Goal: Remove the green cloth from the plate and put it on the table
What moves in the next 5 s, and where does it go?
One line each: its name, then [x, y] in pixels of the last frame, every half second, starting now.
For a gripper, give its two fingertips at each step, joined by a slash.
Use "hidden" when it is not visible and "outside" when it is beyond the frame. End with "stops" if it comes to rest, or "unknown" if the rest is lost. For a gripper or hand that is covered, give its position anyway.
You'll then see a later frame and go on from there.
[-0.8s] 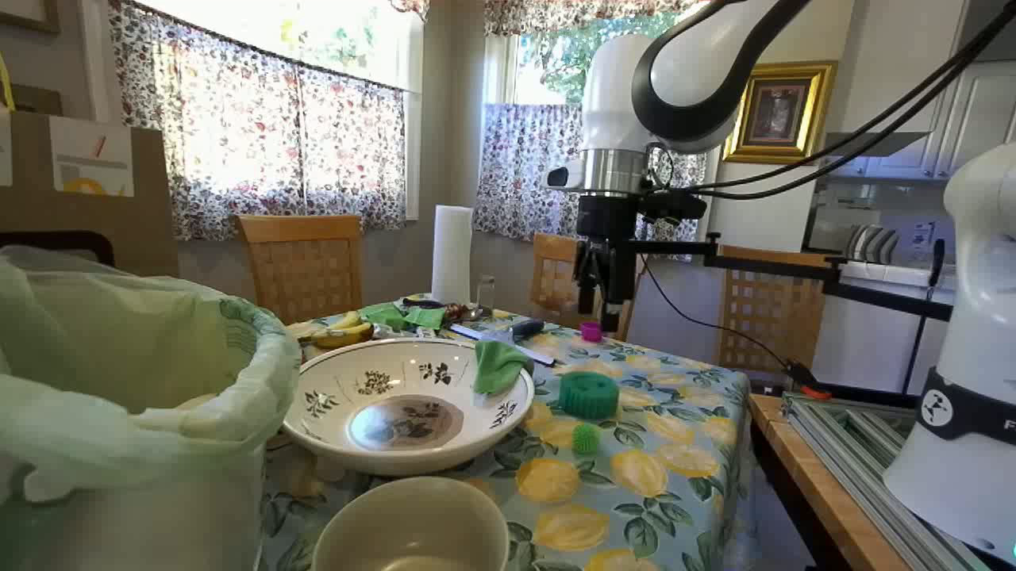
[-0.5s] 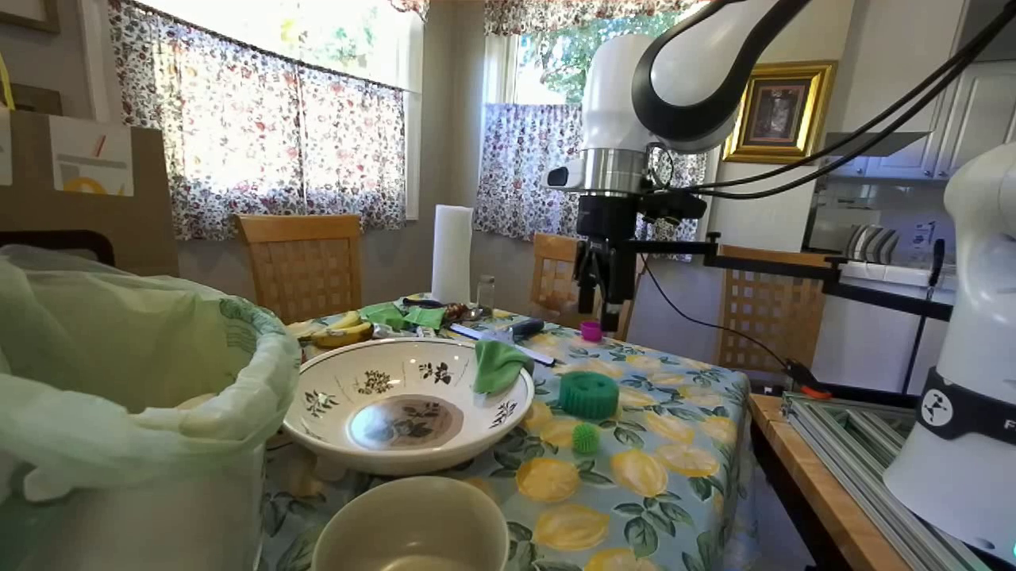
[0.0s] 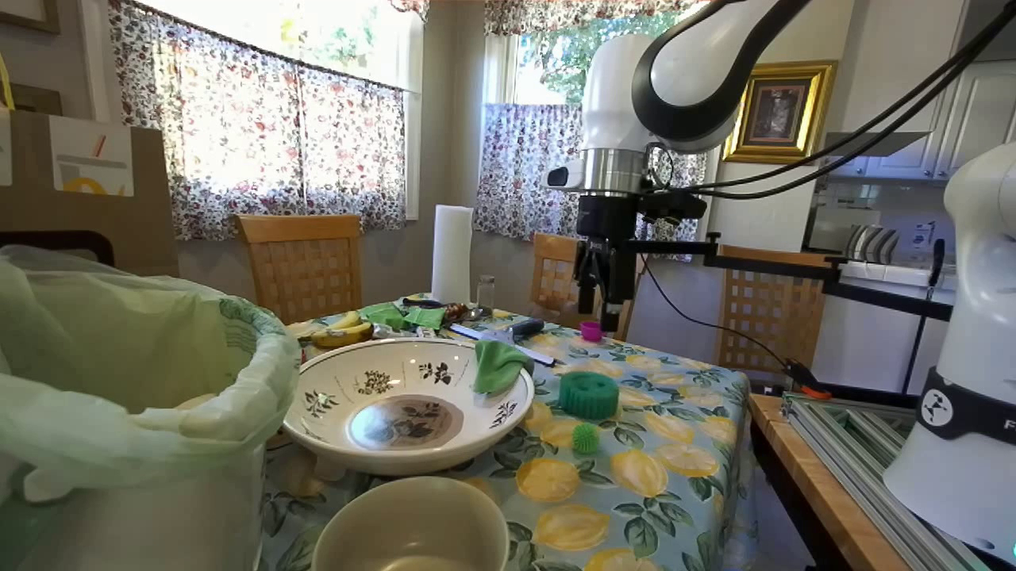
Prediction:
gripper: [584, 313]/[607, 330] [584, 314]/[607, 331] [576, 315]/[590, 330] [547, 322]/[537, 333] [524, 319]/[497, 327] [519, 316]/[484, 323] [522, 319]/[486, 327] [522, 319]/[486, 327] [520, 319]/[484, 327] [514, 326]/[477, 334] [504, 340]/[477, 347]

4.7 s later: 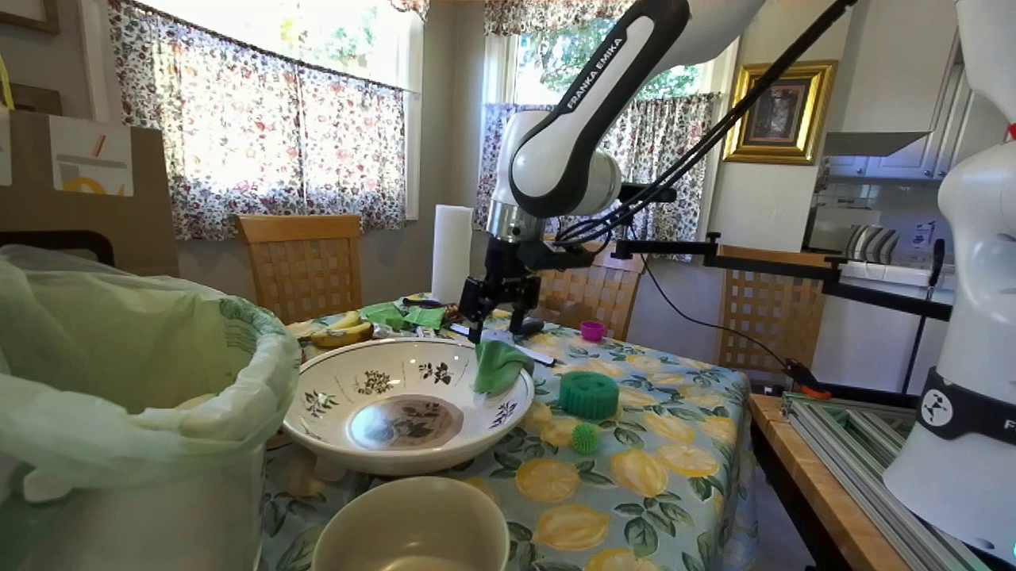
green cloth: [500, 366] [497, 366] [494, 365] [480, 335] [479, 315] [482, 327] [496, 347] [503, 352] stops
gripper: [513, 332]/[475, 342] [497, 344]/[480, 348] [490, 345]/[488, 346] [479, 315]/[477, 315] [483, 290]/[481, 290] [489, 308]/[486, 308] [488, 334]/[486, 334] [487, 348]/[483, 348] [487, 333]/[458, 333] [485, 297]/[441, 296] [496, 276]/[455, 276]

